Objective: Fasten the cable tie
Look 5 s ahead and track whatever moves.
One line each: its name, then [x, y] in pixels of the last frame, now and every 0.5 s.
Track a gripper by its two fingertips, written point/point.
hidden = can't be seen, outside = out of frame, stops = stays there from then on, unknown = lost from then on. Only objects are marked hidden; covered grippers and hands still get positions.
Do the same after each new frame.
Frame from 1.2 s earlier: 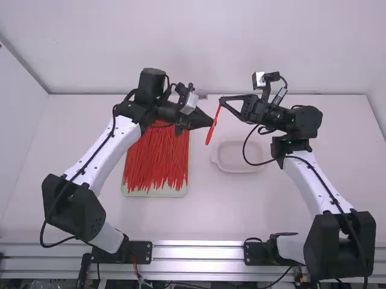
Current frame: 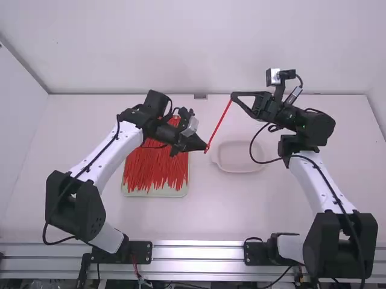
red cable tie: [217, 128] [219, 113] [221, 88] [221, 80] [222, 80] [222, 81] [222, 82] [219, 84] [231, 90] [246, 111] [241, 126]
robot's left gripper: [208, 148]/[208, 148] [212, 139]/[212, 139] [217, 118]/[217, 118] [218, 111]/[218, 111] [217, 116]/[217, 116] [217, 114]/[217, 114] [218, 114]/[218, 114] [218, 113]/[218, 114] [216, 102]/[215, 124] [194, 127]/[199, 136] [194, 127]/[199, 139]
robot's right gripper: [233, 94]/[233, 94] [245, 86]/[244, 86] [251, 87]/[248, 88] [221, 99]/[219, 102] [217, 101]/[215, 102] [224, 100]/[222, 101] [217, 103]/[214, 103] [213, 103]/[213, 103] [230, 104]/[230, 104] [241, 125]/[241, 125] [241, 138]/[241, 138]

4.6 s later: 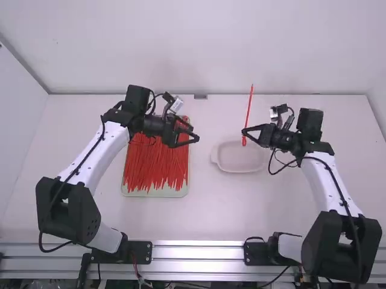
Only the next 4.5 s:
red cable tie: [247, 117] [240, 128] [236, 139] [242, 156] stops
robot's left gripper: [193, 129]/[199, 139] [194, 127]/[199, 139] [193, 127]/[198, 139] [189, 129]/[196, 139] [162, 125]/[177, 134] [153, 126]/[169, 132] [141, 128]/[155, 133] [124, 133]/[130, 134] [121, 152]/[121, 152] [124, 163]/[124, 163]
robot's right gripper: [243, 130]/[243, 130] [239, 139]/[239, 139] [235, 151]/[236, 151] [231, 150]/[253, 153] [236, 146]/[261, 149] [251, 142]/[274, 145] [272, 146]/[287, 146] [275, 159]/[281, 160] [275, 169]/[275, 169] [278, 165]/[278, 165]

